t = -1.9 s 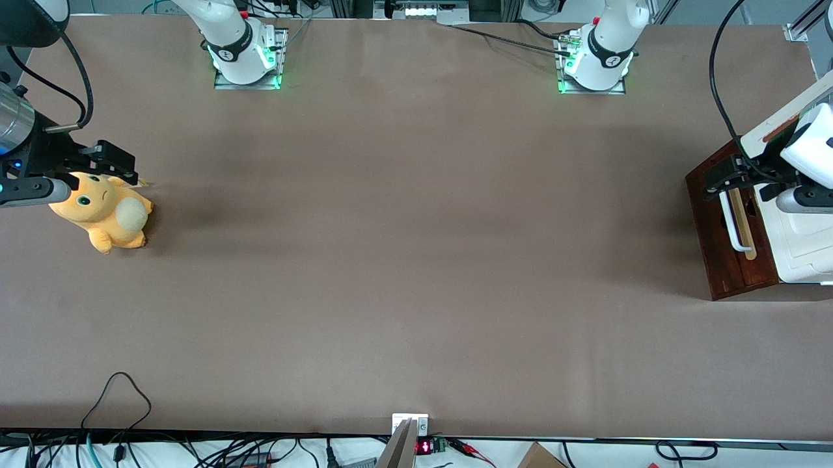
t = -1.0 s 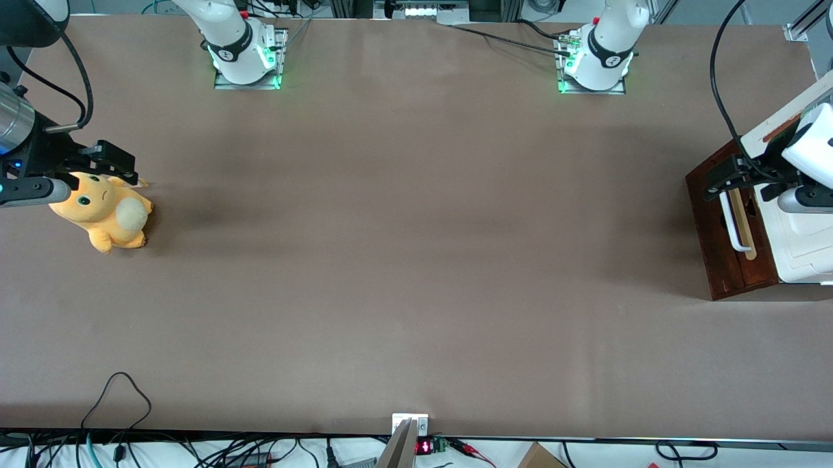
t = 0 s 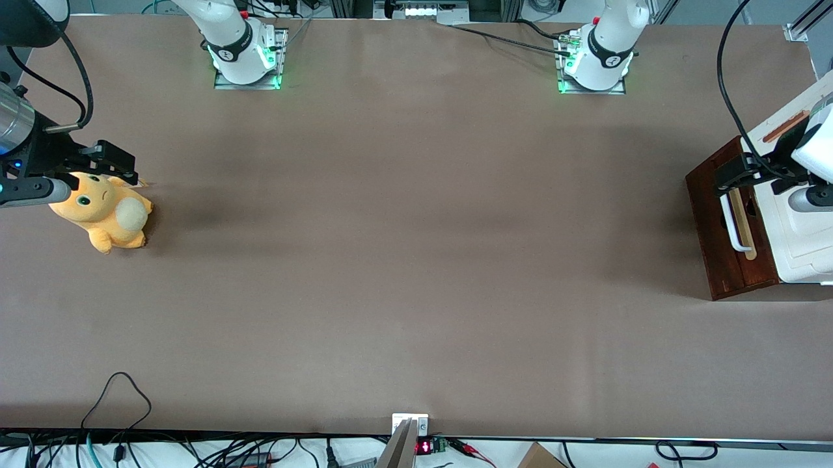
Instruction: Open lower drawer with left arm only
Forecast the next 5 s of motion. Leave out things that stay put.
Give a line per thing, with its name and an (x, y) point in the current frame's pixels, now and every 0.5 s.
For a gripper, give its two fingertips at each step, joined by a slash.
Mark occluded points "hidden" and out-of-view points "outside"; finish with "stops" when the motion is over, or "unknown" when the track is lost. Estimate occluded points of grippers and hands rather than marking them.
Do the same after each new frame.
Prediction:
gripper: (716, 192)/(771, 190) (717, 193)/(773, 190) (731, 197)/(790, 190) (734, 207)/(794, 198) (705, 216)/(754, 208) (701, 213)/(741, 205) (687, 212)/(717, 207) (692, 220)/(722, 215) (695, 224)/(724, 220) (698, 227)/(728, 223) (708, 230)/(739, 226)

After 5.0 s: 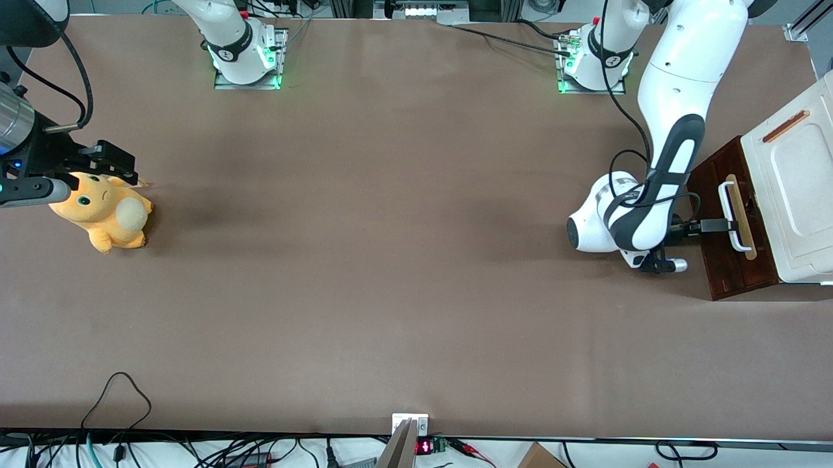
gripper: (708, 230)/(738, 226) (718, 229)/(749, 225) (722, 227)/(752, 223) (721, 224)/(751, 221) (726, 223)/(753, 219) (727, 221)/(753, 218) (727, 220)/(751, 217) (725, 219)/(747, 216) (726, 216)/(746, 213) (729, 213)/(743, 211) (732, 211)/(743, 209)

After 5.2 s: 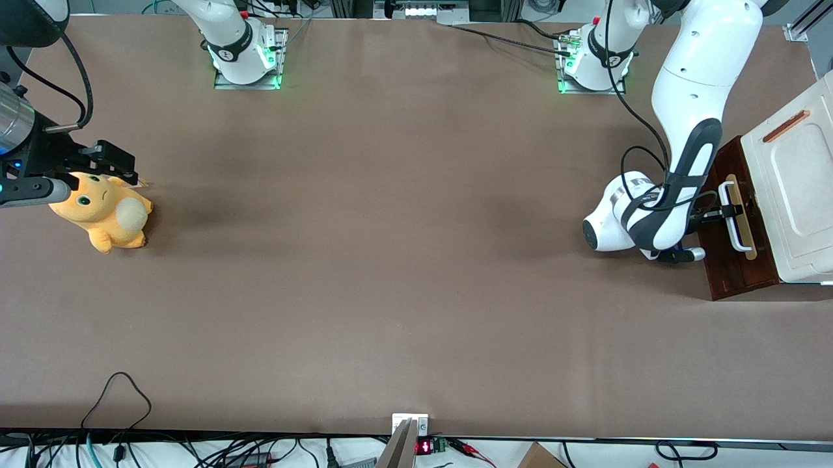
wooden drawer with white handle: (750, 214) (750, 214) (750, 214) (749, 214) (745, 214) (739, 214) (734, 214) (728, 214) stops
gripper: (734, 210)/(743, 209) (734, 210)/(743, 209) (735, 210)/(743, 209) (733, 209)/(741, 208) (728, 208)/(736, 207) (720, 207)/(728, 206) (710, 206)/(717, 205) (700, 205)/(708, 203) (692, 203)/(700, 202) (686, 200)/(693, 199) (679, 201)/(695, 197)

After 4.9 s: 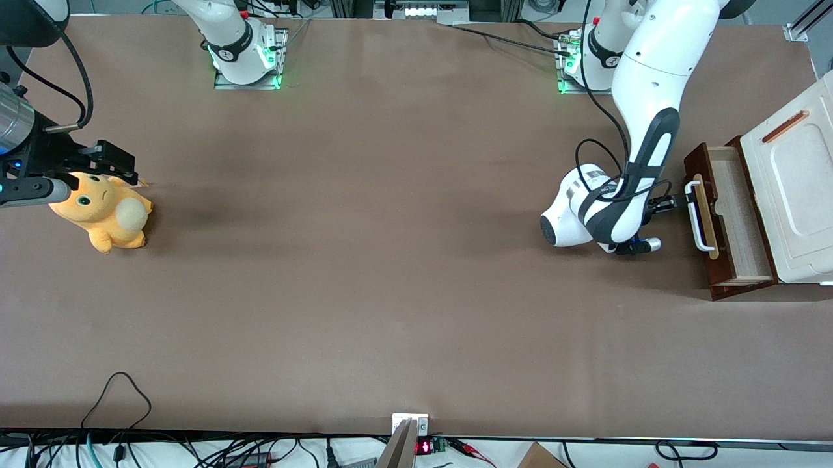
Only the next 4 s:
gripper: (681, 200)/(694, 197) (665, 212)/(701, 203) (673, 217)/(721, 205) (706, 199)/(761, 187) (713, 190)/(767, 177) (729, 188)/(786, 180) (708, 177)/(763, 180) (706, 186)/(758, 189) (710, 179)/(764, 181)

